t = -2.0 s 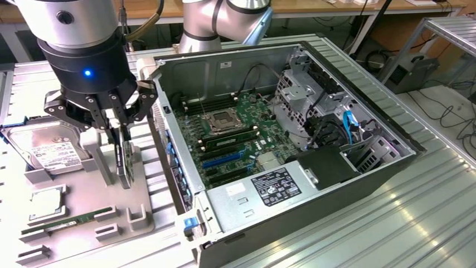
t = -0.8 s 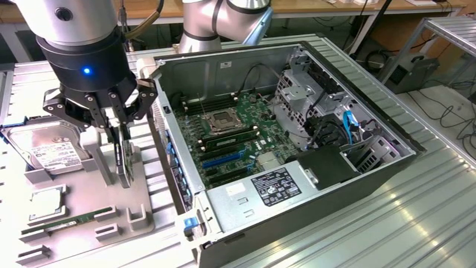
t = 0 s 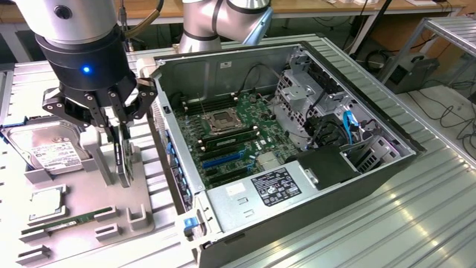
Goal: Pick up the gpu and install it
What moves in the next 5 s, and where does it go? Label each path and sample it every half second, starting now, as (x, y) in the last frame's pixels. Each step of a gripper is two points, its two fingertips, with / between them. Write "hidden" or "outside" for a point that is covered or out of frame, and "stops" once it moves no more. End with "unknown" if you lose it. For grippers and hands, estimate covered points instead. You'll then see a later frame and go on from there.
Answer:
graphics card: (122, 153) (122, 153) (122, 152) (121, 152) (121, 151) (121, 151) (121, 148) (119, 141) (118, 138) stops
gripper: (126, 135)/(115, 137) (126, 135)/(114, 137) (126, 134)/(114, 136) (125, 133)/(114, 135) (125, 133)/(114, 135) (125, 133)/(114, 135) (125, 132)/(113, 134) (123, 125)/(111, 127) (121, 120)/(109, 122) stops

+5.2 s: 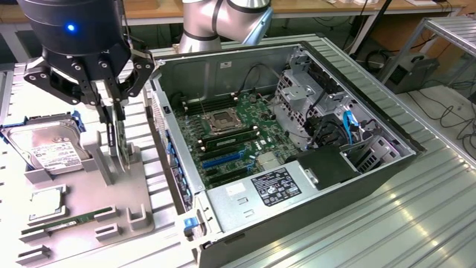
graphics card: (117, 134) (117, 133) (116, 133) (116, 132) (116, 132) (118, 131) (120, 130) (124, 129) (127, 127) stops
gripper: (120, 116)/(108, 118) (120, 115)/(108, 117) (120, 114)/(107, 116) (120, 114)/(107, 116) (120, 114)/(107, 116) (121, 113)/(109, 115) (125, 112)/(112, 114) (128, 111)/(116, 112) (131, 109)/(119, 111) stops

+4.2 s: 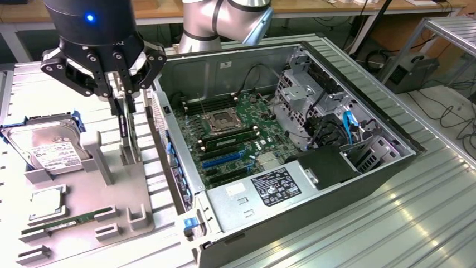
graphics card: (128, 127) (127, 125) (127, 123) (126, 121) (126, 119) (126, 118) (133, 116) (138, 114) (142, 112) (148, 111) (155, 110)
gripper: (131, 109)/(119, 110) (131, 108)/(119, 110) (130, 106)/(118, 108) (130, 103)/(117, 105) (129, 100)/(117, 102) (131, 99)/(118, 101) (136, 98)/(124, 100) (142, 97)/(130, 99) (147, 96)/(136, 98) (153, 95)/(141, 97) (158, 94)/(147, 96)

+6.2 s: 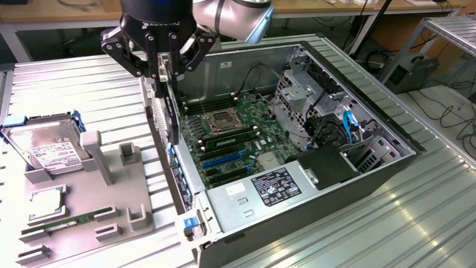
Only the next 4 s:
graphics card: (170, 106) (173, 106) (177, 106) (180, 106) (183, 106) (185, 106) (187, 106) (189, 106) (191, 106)
gripper: (174, 92)/(162, 93) (177, 91)/(166, 93) (180, 91)/(170, 93) (183, 91)/(172, 93) (185, 91)/(174, 93) (186, 91)/(176, 93) (188, 91)/(178, 93) (190, 91)/(180, 93) (192, 91)/(182, 93)

